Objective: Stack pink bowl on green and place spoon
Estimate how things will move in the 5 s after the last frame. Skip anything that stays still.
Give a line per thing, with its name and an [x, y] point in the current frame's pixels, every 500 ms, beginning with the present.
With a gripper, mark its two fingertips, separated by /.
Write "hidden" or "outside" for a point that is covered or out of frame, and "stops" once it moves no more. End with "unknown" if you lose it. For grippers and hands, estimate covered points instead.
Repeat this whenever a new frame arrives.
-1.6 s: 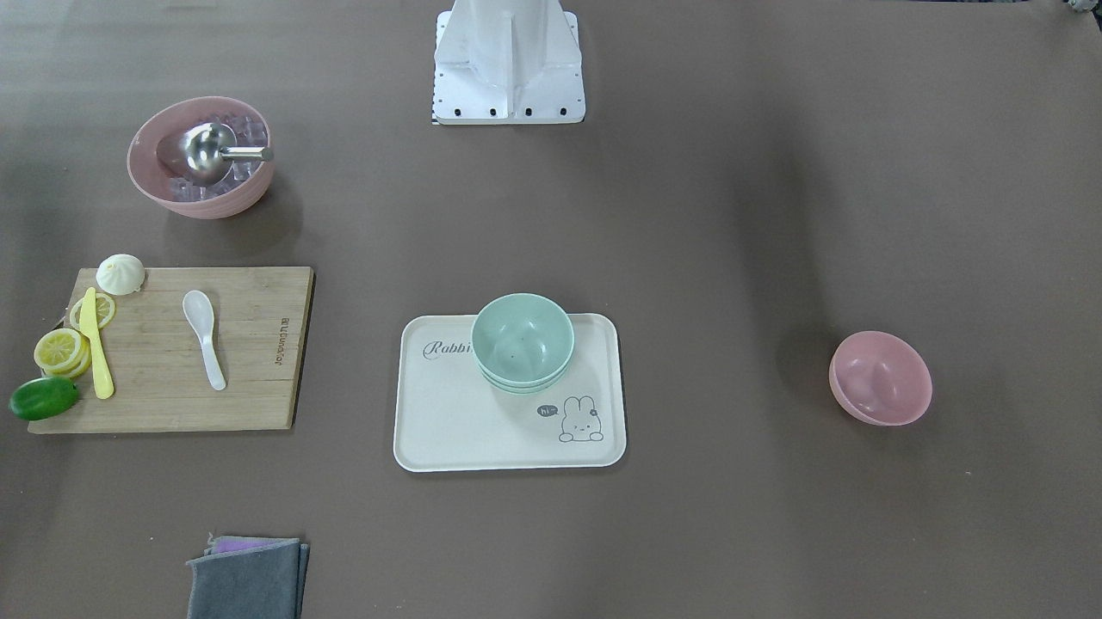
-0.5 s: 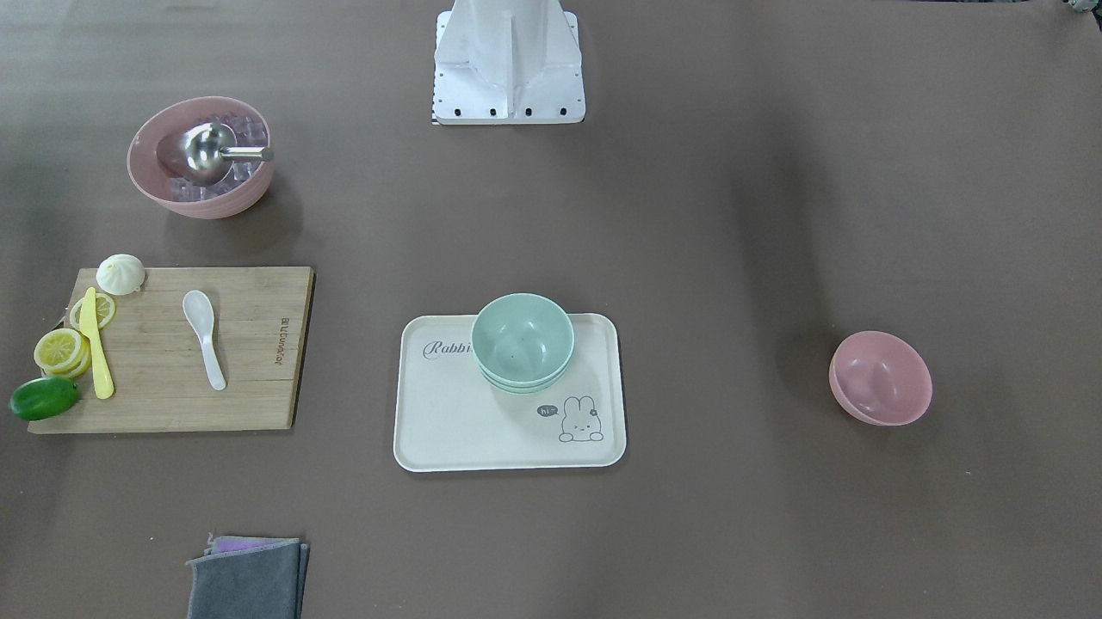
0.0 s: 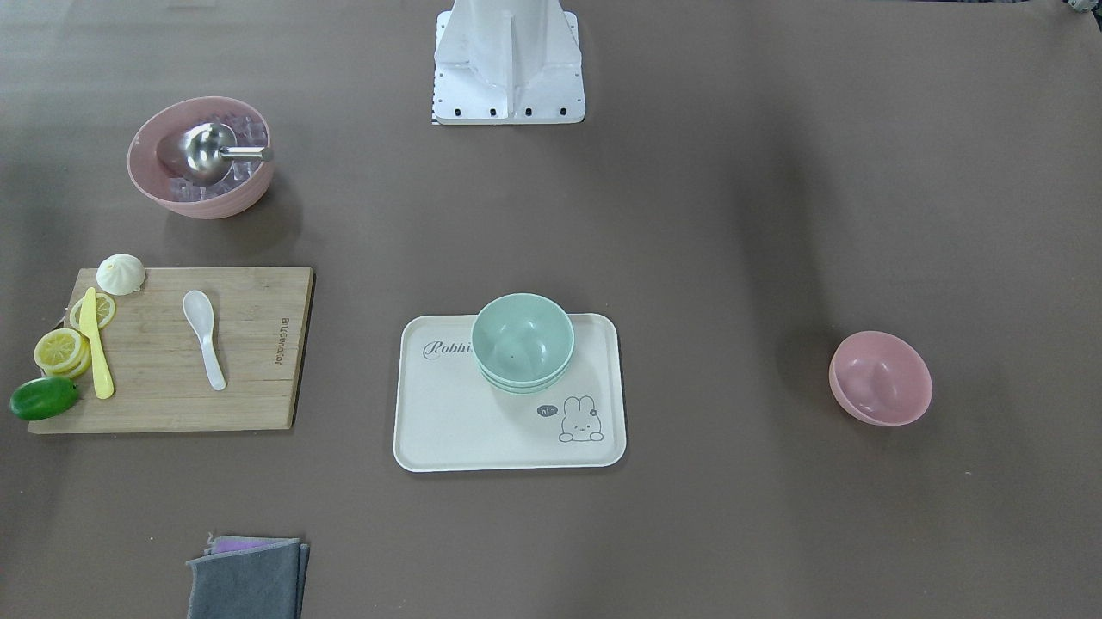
robot's left gripper: outside outside outside outside outside outside outside outside outside [1097, 335]/[1027, 322] [971, 379]/[914, 370]

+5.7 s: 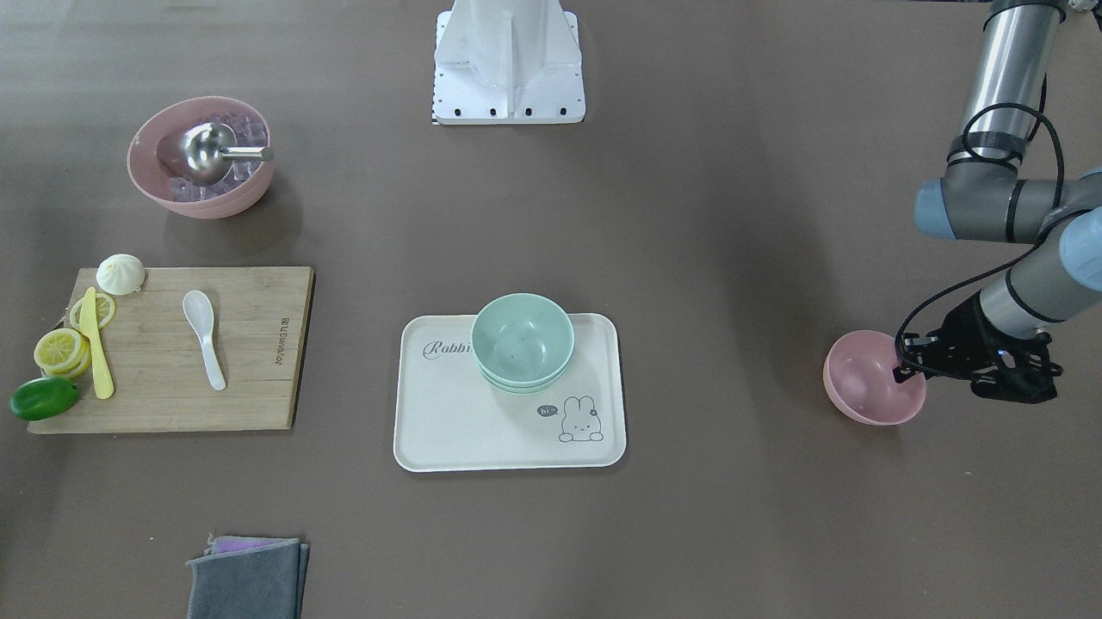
small pink bowl: [875, 378] [883, 377] [876, 381] [868, 385] [861, 388] [859, 387] [859, 387] [859, 386] [858, 384] [834, 383] [789, 381]
robot's left gripper: [912, 381]/[892, 378] [917, 382]/[915, 382] [904, 388]/[902, 388] [896, 386]/[893, 386] stops
robot's right gripper: outside outside [81, 306]/[8, 317] [223, 320]/[156, 340] [241, 326]/[177, 352] [240, 341]/[186, 362] [246, 351]/[200, 367] [240, 354]/[193, 369] [232, 357]/[198, 368] [214, 362]/[202, 365] [204, 360]/[191, 364]

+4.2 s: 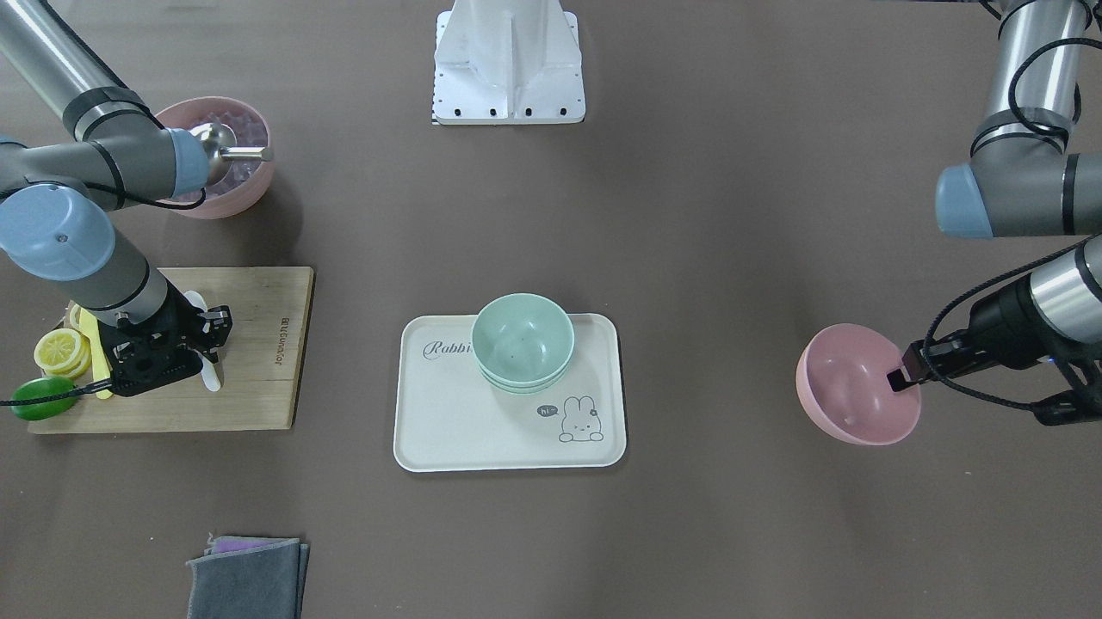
small pink bowl: [857, 383] [813, 382] [768, 381] [706, 371] [630, 354] [554, 336] [519, 324] [521, 314] [523, 307] [523, 315] [522, 324]
white spoon: [201, 335] [189, 338] [176, 341] [172, 343] [174, 344] [176, 345] [181, 345] [189, 343] [197, 342] [206, 342] [216, 341]
robot's left gripper: [893, 385]/[890, 385] [893, 384]/[890, 384] [856, 382]/[854, 382] [688, 364]/[685, 364] [577, 341]/[574, 342] [557, 327]/[554, 328] [558, 323]/[556, 323] [554, 312]/[552, 313] [562, 305]/[560, 305] [556, 302]/[554, 302] [571, 317]/[560, 319]
robot's right gripper: [218, 361]/[205, 365] [210, 363]/[197, 367] [200, 363]/[186, 367] [169, 374]/[155, 378] [172, 376]/[158, 380] [183, 376]/[169, 380] [198, 374]/[184, 377] [205, 372]/[190, 375] [209, 370]/[195, 374] [211, 370]/[197, 374] [219, 370]/[205, 373]

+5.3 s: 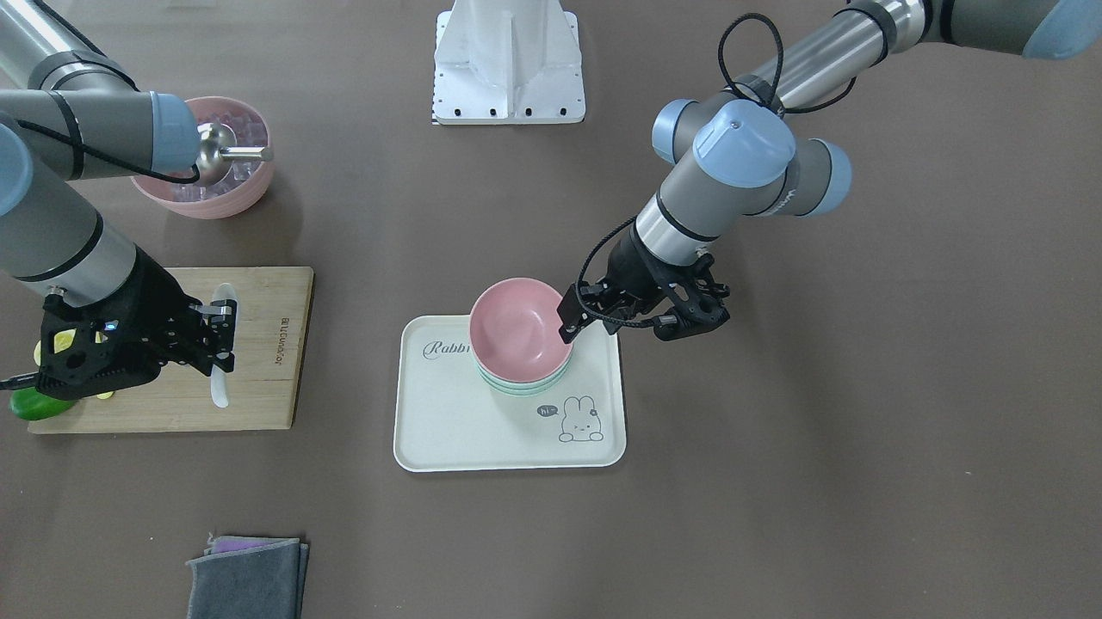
white spoon: [222, 340] [366, 320] [456, 328] [515, 351] [512, 365] stops
robot's left gripper: [603, 330]/[567, 336] [725, 356]/[677, 375] [784, 362]/[738, 381] [790, 365]/[745, 384] [801, 368]/[755, 387] [956, 401]/[899, 406] outside/[1087, 387] outside outside outside outside
robot's right gripper: [233, 369]/[219, 372] [360, 347]/[347, 349] [509, 360]/[497, 362] [518, 373]/[504, 375] [525, 374]/[466, 380] [354, 413]/[273, 421] [125, 384]/[23, 397] outside outside outside outside

